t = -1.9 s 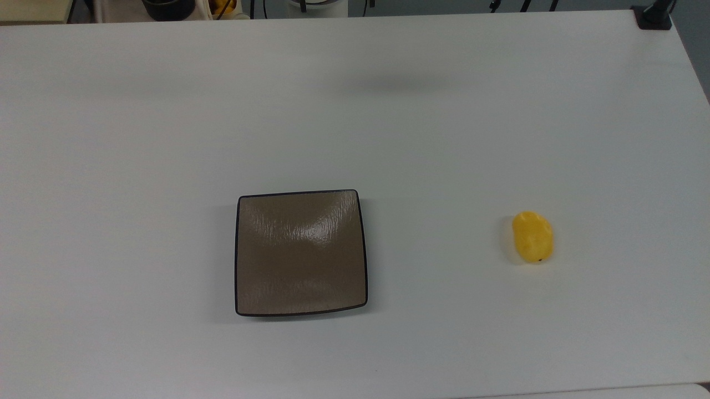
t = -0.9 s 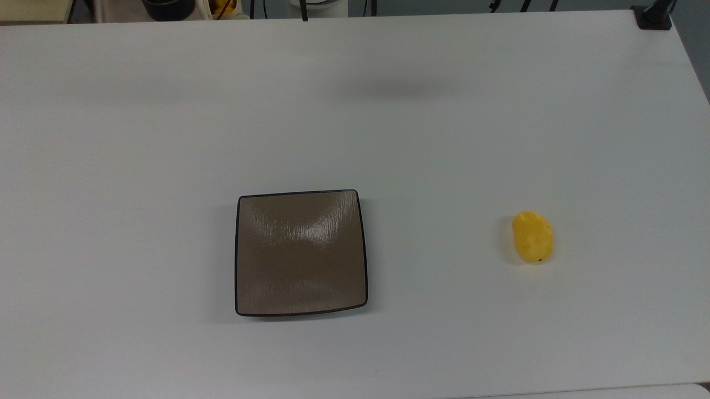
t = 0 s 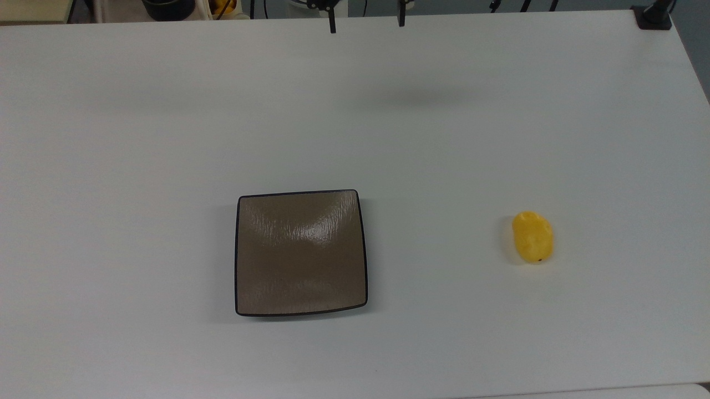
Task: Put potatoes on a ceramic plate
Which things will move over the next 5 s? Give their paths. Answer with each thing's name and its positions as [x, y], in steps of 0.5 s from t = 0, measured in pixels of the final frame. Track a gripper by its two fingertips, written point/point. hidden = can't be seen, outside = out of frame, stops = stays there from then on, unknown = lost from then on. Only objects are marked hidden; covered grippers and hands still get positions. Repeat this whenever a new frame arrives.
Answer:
yellow potato: [532, 237] [532, 237] [532, 237] [532, 237] [532, 237] [532, 237] [532, 237] [532, 237] [537, 238] [547, 229] [511, 167]
gripper: [336, 29]/[398, 23] [384, 47]/[449, 43] [439, 95]/[505, 91] [479, 158]/[542, 153] [507, 194]/[563, 186] [513, 213]/[566, 206] [512, 232]/[562, 224] [512, 240]/[559, 231] [520, 246]/[552, 240] [529, 242]/[563, 236] [496, 186]/[537, 184]

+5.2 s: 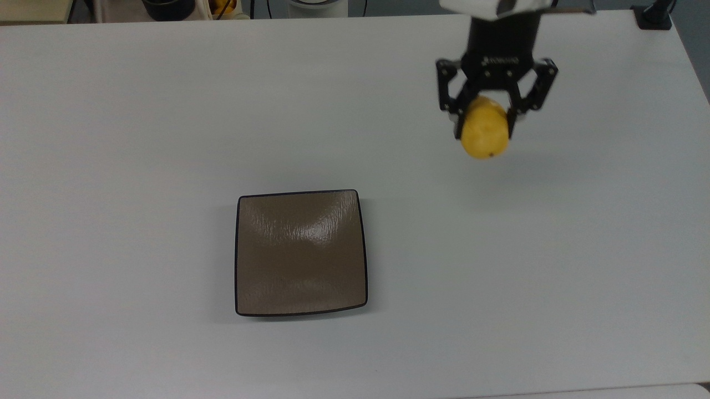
yellow potato: [485, 126] [392, 62] [325, 94] [289, 156] [289, 214] [295, 241] [303, 247] stops
gripper: [460, 135]/[503, 135] [370, 72]/[413, 68] [295, 94]/[337, 89] [266, 168]/[306, 165] [271, 224]/[308, 222] [280, 251]/[315, 248] [283, 252]/[324, 249] [269, 223]/[325, 219] [248, 77]/[311, 74] outside outside

